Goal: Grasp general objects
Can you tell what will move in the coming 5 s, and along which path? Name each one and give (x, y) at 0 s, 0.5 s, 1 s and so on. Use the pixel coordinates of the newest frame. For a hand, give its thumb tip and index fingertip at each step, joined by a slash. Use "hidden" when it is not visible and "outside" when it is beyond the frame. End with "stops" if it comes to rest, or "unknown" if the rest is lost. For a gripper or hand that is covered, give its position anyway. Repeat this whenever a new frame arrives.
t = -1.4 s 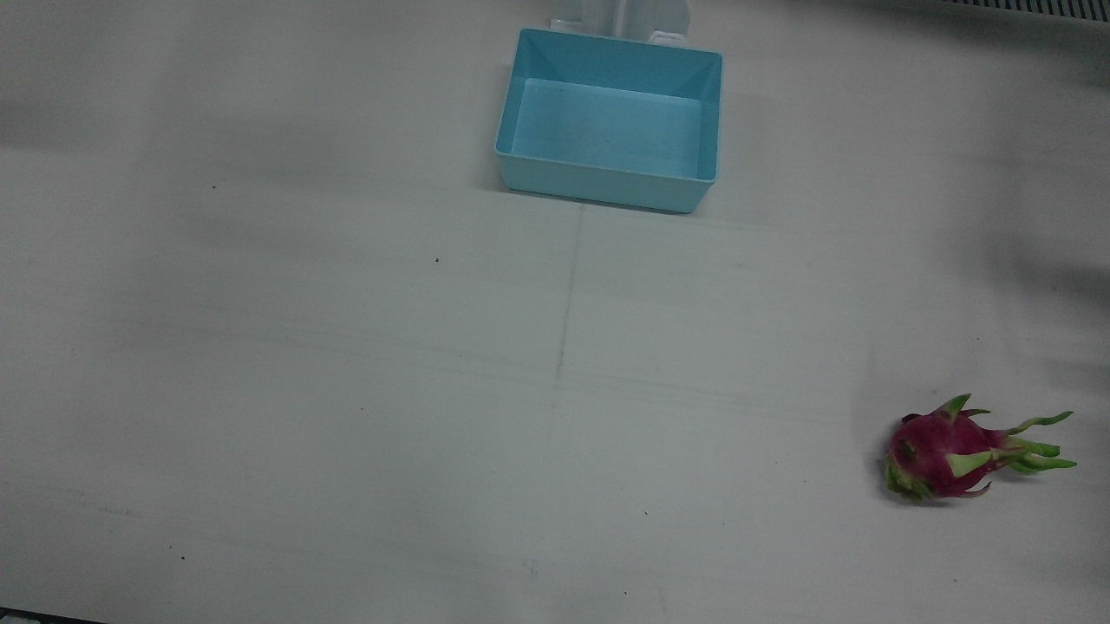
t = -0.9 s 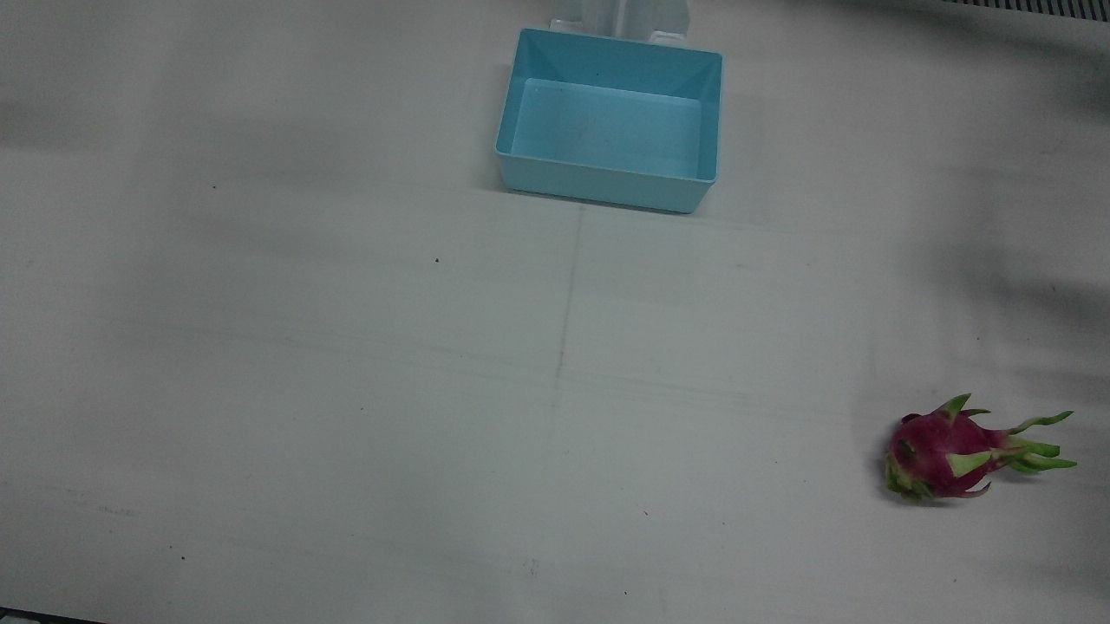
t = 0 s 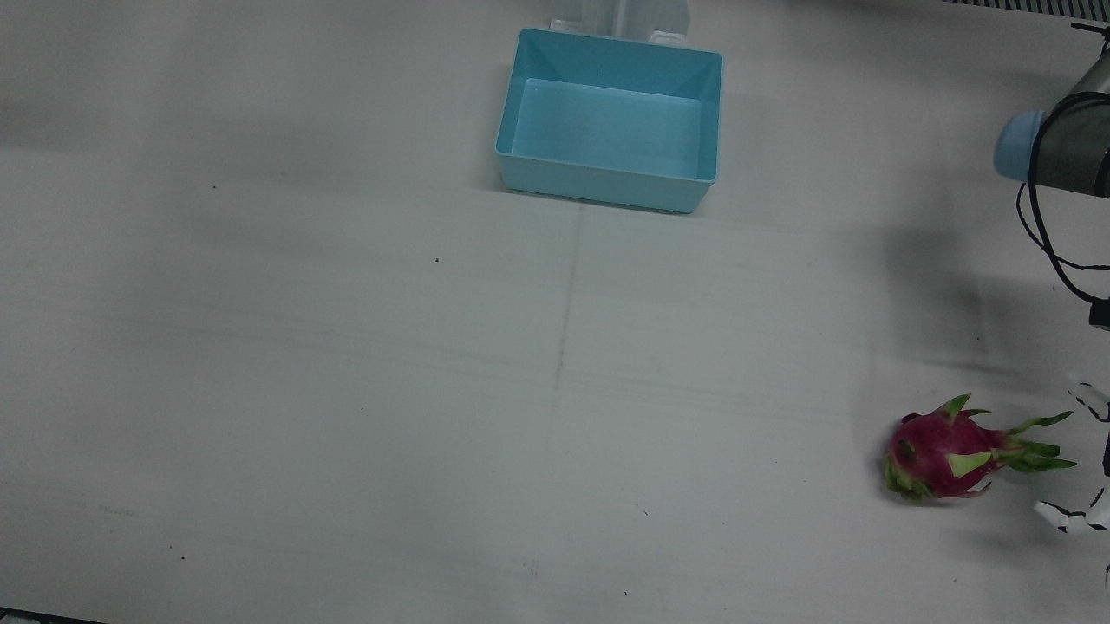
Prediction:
pink dragon fruit: (956, 452) (956, 452) (956, 452) (956, 452) (957, 453) (961, 455) (962, 456) (941, 443) (919, 429) (859, 363) (739, 211)
five-fingered robot hand: (1072, 380)/(1037, 506) (1017, 370)/(971, 497) (978, 362)/(929, 487) (955, 356)/(907, 478) (938, 353)/(894, 472) (935, 357)/(901, 474) (932, 360)/(905, 474) (925, 354)/(886, 460) (918, 348)/(867, 445) (870, 292)/(810, 368) (756, 153)/(692, 189)

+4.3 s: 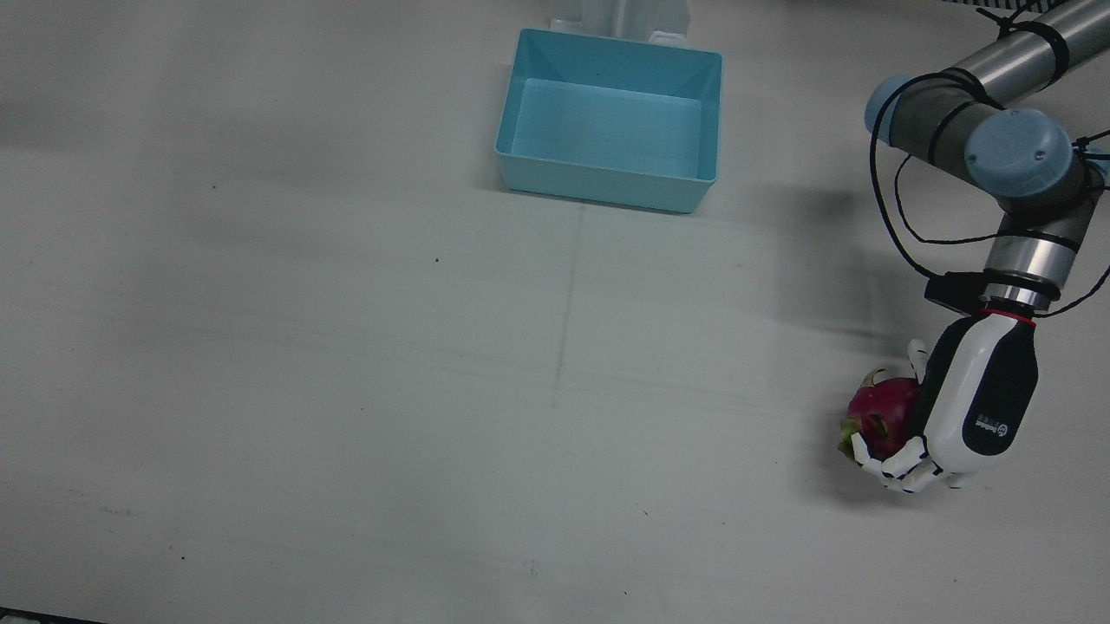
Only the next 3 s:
pink dragon fruit: (905, 421) (785, 269) (666, 117) (597, 17) (591, 37) (598, 84) (602, 114)
five-fingered robot hand: (914, 345)/(855, 437) (800, 206)/(738, 258) (685, 68)/(620, 78) (617, 8)/(551, 8) (609, 0)/(542, 0) stops

